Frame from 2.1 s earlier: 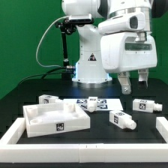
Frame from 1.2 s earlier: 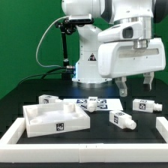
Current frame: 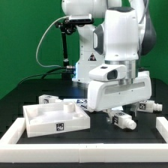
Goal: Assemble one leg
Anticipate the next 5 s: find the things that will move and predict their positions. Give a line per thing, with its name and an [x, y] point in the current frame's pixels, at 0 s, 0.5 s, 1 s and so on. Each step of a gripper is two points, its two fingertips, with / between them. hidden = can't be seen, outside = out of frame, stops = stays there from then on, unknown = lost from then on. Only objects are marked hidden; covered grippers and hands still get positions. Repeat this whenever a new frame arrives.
white table leg with tags: [122, 120] [122, 120] [125, 108] [122, 103] [118, 105] stops
gripper: [114, 123]/[131, 118] [117, 122]/[125, 120] [123, 104]/[131, 103] [118, 105]/[126, 104] [113, 107]/[121, 106] [98, 96]/[118, 94] [87, 89]/[108, 87] [70, 88]/[91, 85] [37, 95]/[59, 92] [37, 96]/[58, 93] [17, 111]/[39, 107]

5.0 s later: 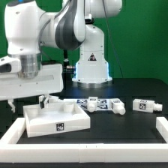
white square tabletop: [56, 119] [56, 119] [60, 116] [67, 122] [103, 131] [120, 133] [129, 133] [131, 133] [133, 133] stops
gripper: [17, 111]/[39, 107] [17, 119]/[39, 114] [24, 117]/[33, 116] [31, 117]/[33, 117] [65, 124]/[67, 125] [84, 131]/[87, 131] [90, 130]/[93, 130] [90, 130]/[92, 130] [95, 130]/[98, 130] [90, 121]/[109, 121] [92, 107]/[117, 107]

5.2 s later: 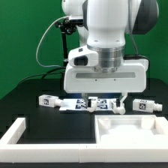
white table leg with tags: [92, 104] [92, 104] [92, 104] [92, 104] [92, 104] [92, 104] [89, 103] [84, 104] [77, 102] [73, 103] [71, 105]
gripper: [91, 107]/[116, 107] [104, 100]/[127, 99] [93, 97]/[115, 97] [90, 97]/[112, 97] [77, 103]/[97, 103] [83, 106]/[100, 106] [84, 106]/[93, 105] [83, 107]/[91, 104] [78, 102]/[79, 98] [77, 103]/[75, 99] [78, 106]/[73, 102]

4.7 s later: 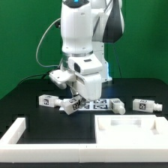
white table leg with tags: [73, 104] [70, 105] [77, 108] [82, 110] stops
gripper: [80, 105]/[76, 101] [77, 106]/[71, 102] [83, 110]/[76, 107] [87, 110]/[79, 108] [91, 112]/[73, 106] [86, 96]/[69, 88] [83, 100]/[80, 90] [82, 100]/[88, 91] [76, 98]/[89, 91] [65, 94]/[87, 94] [67, 95]/[89, 97]

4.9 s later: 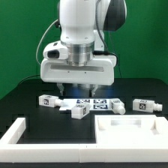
white table leg with tags: [81, 111] [81, 111] [81, 111] [81, 111] [81, 111] [82, 110] [93, 91] [104, 85] [122, 84] [135, 89] [144, 96]
gripper: [66, 95]/[88, 97] [72, 95]/[92, 96] [70, 99]/[91, 99] [64, 104]/[84, 104] [68, 110]/[88, 110] [74, 111]/[85, 111] [86, 92]/[95, 91] [100, 85]/[110, 84] [115, 79]/[128, 78] [122, 80]/[135, 79] [140, 87]/[153, 86]

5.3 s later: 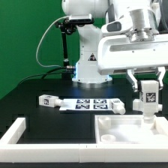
white table leg with tags: [149, 101] [154, 106] [159, 115] [161, 117] [162, 120] [162, 122] [161, 123] [161, 123] [162, 123] [162, 123] [161, 124]
gripper: [142, 90]/[156, 89] [146, 94]/[160, 93] [153, 105]/[166, 103] [154, 106]/[166, 105] [154, 109]/[166, 107] [154, 112]/[166, 111] [150, 113]/outside [151, 113]/outside [151, 114]/outside [158, 113]/outside [157, 114]/outside

